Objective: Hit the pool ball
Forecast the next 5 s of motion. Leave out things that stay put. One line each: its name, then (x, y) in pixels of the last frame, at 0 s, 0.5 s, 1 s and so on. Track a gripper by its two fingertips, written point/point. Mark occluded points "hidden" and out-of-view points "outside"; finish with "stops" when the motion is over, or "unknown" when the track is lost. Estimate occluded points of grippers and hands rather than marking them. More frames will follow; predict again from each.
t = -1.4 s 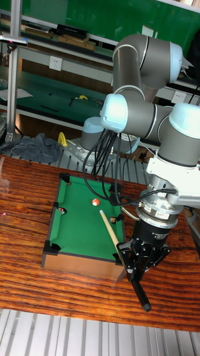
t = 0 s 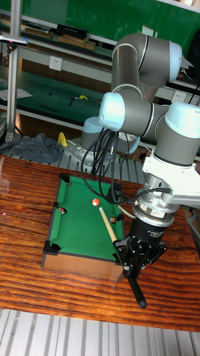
wooden pool cue with black handle: (122, 257) (120, 256) (119, 255) (118, 254) (120, 256) (121, 256) (121, 255) (121, 254) (119, 251) (117, 248) (115, 244)
orange and white pool ball: (96, 202) (96, 202) (96, 202) (96, 202) (96, 202) (96, 202) (96, 202) (96, 202) (95, 202) (95, 201) (92, 197)
black robot gripper: (126, 277)/(134, 278) (124, 275)/(133, 277) (122, 274)/(131, 275) (121, 273)/(130, 274) (123, 274)/(132, 275) (124, 274)/(132, 275) (125, 272)/(133, 273) (125, 271)/(134, 271) (122, 267)/(131, 268) (120, 264)/(129, 265) (118, 260)/(126, 261)

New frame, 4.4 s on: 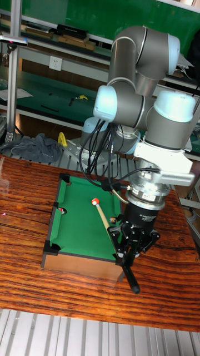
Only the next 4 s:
wooden pool cue with black handle: (117, 249) (115, 245) (113, 241) (113, 242) (113, 243) (111, 243) (110, 243) stops
orange and white pool ball: (95, 202) (93, 198) (90, 195) stops
black robot gripper: (121, 265)/(129, 266) (118, 261)/(127, 262) (116, 257)/(124, 257) (115, 258)/(124, 258) (114, 260)/(123, 260) (113, 260)/(121, 260) (111, 260)/(121, 260) (108, 260)/(123, 260) (106, 260)/(124, 260)

